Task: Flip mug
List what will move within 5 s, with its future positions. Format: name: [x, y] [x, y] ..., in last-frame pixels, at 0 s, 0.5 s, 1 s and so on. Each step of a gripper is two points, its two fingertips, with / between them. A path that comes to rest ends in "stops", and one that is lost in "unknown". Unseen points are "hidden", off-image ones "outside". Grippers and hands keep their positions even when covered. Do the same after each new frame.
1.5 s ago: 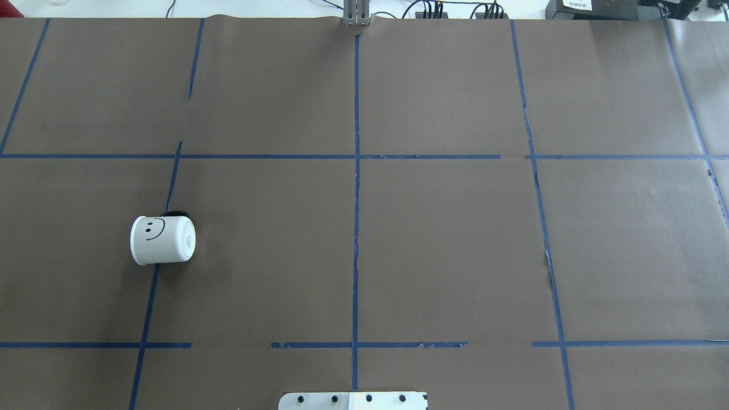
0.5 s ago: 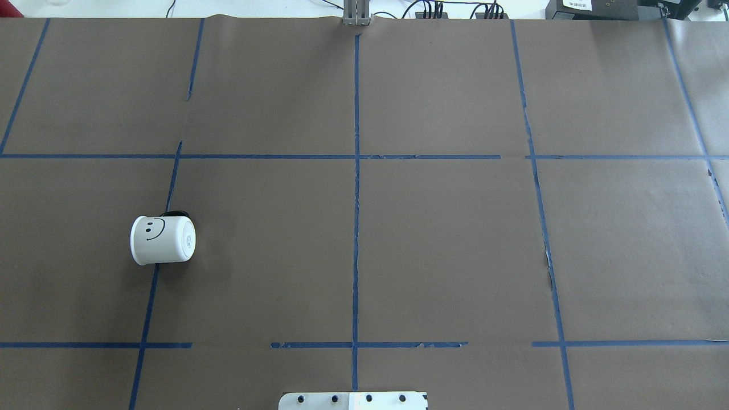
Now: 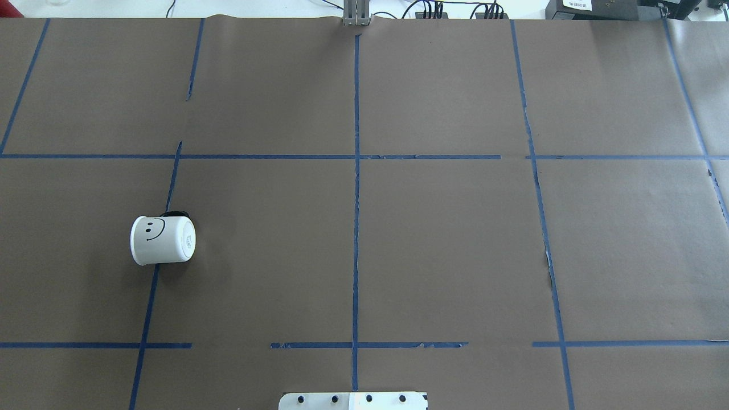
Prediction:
white smiley mug with black handle: [163, 239] [163, 239] [163, 239] [163, 239] [163, 239] [163, 239] [183, 231] [209, 217] [276, 181] [337, 184] [342, 194]
robot's left gripper: outside [15, 202]/[51, 195] [68, 223]/[101, 207] [119, 215]/[140, 196] [133, 223]/[150, 205] [151, 225]/[167, 208] [184, 225]/[187, 222] [231, 193]/[232, 192] [291, 162]/[293, 161] [359, 167]/[361, 166] [356, 186]/[358, 185]

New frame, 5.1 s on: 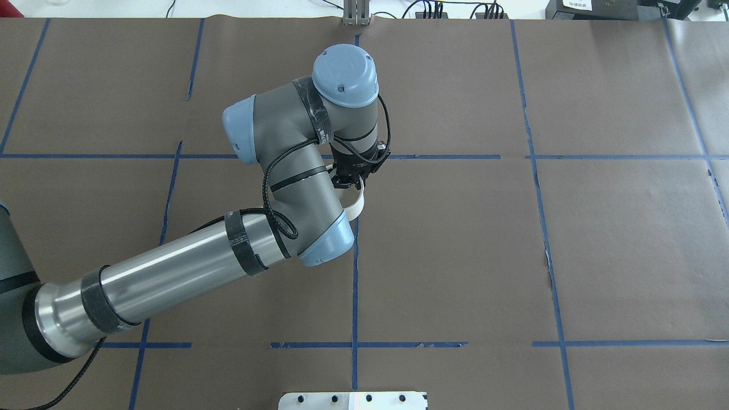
white smiley mug with black handle: [341, 197] [345, 204] [350, 211] stops
robot's left gripper: [357, 190]/[359, 189] [367, 210]/[369, 210] [365, 209]/[368, 208] [349, 210]/[383, 197] [300, 185]/[347, 173] [129, 132]/[177, 140] outside outside outside outside outside

